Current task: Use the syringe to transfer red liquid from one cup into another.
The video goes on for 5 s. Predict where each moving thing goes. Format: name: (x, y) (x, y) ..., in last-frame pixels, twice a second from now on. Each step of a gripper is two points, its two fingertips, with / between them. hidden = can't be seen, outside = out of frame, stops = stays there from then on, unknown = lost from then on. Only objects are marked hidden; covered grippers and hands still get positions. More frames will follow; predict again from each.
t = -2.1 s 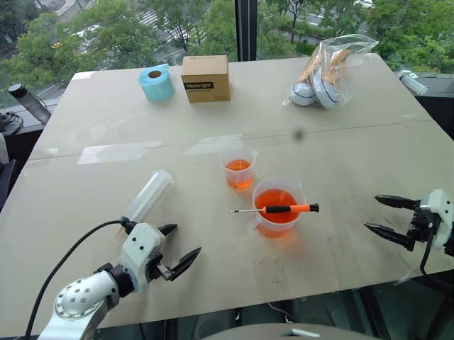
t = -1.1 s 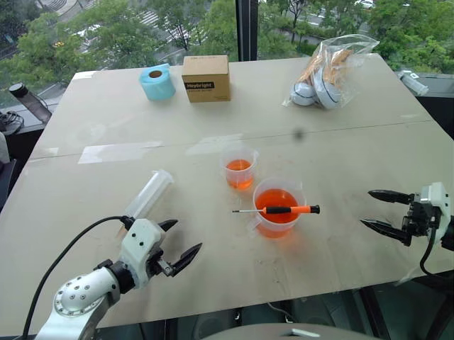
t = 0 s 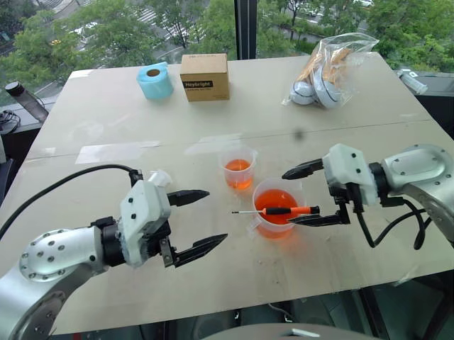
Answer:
orange and black screwdriver: (277, 210) (276, 208) (275, 198) (350, 93) (357, 132) (364, 142) stops
large clear plastic syringe: (145, 200) (145, 200) (145, 200) (145, 200) hidden (145, 200) (143, 200) (140, 197) (164, 182) (224, 152) (275, 135)
left gripper: (210, 193)/(228, 234) (212, 200)/(228, 246) (214, 197)/(230, 245) (227, 181)/(246, 230) (224, 150)/(250, 189) (135, 157)/(170, 174) (138, 180)/(166, 196) (143, 180)/(164, 194) (168, 163)/(186, 178) (225, 133)/(247, 149) (273, 115)/(298, 133)
right gripper: (282, 177)/(287, 220) (281, 187)/(285, 211) (282, 193)/(284, 202) (358, 96)/(354, 103) (356, 130)/(353, 134) (330, 103)/(319, 132) (295, 123)/(299, 168) (292, 121)/(293, 168) (303, 105)/(302, 147) (330, 67)/(329, 101) (347, 50)/(345, 77)

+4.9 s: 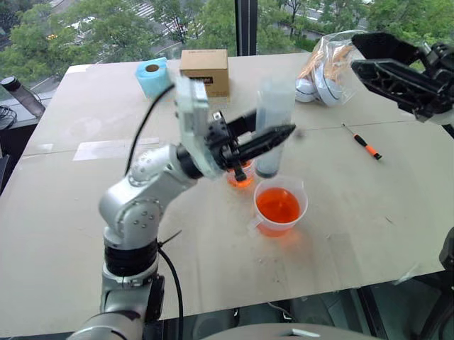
large clear plastic syringe: (272, 128) (284, 162) (287, 174) (288, 179) (287, 180) (287, 165) (293, 178) (307, 129) (272, 81) (246, 99) (250, 103)
left gripper: (270, 108)/(296, 126) (282, 143)/(305, 163) (288, 156)/(307, 177) (289, 162)/(307, 183) (289, 164)/(306, 185) (286, 152)/(304, 171) (292, 166)/(308, 188) (303, 122)/(325, 145) (266, 76)/(293, 93) (239, 91)/(262, 104) (243, 93)/(266, 108)
right gripper: (352, 38)/(351, 64) (326, 99)/(321, 130) (312, 121)/(306, 153) (300, 136)/(295, 165) (294, 146)/(290, 166) (297, 123)/(294, 138) (328, 89)/(324, 102) (345, 67)/(344, 78) (341, 50)/(342, 61) (304, 13)/(295, 30) (260, 29)/(255, 33)

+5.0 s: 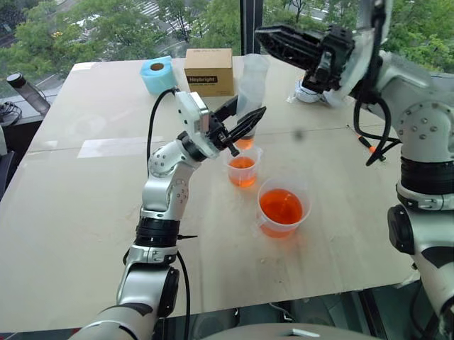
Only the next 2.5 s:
large clear plastic syringe: (250, 103) (251, 114) (250, 117) (232, 121) (211, 125) (198, 132)
left gripper: (243, 93)/(266, 108) (246, 100)/(268, 113) (245, 99)/(267, 112) (216, 114)/(240, 128) (179, 132)/(205, 147) (142, 151)/(172, 167)
right gripper: (260, 29)/(255, 33) (249, 70)/(247, 76) (248, 84)/(246, 88) (280, 100)/(275, 107) (319, 119)/(311, 129) (350, 135)/(340, 148)

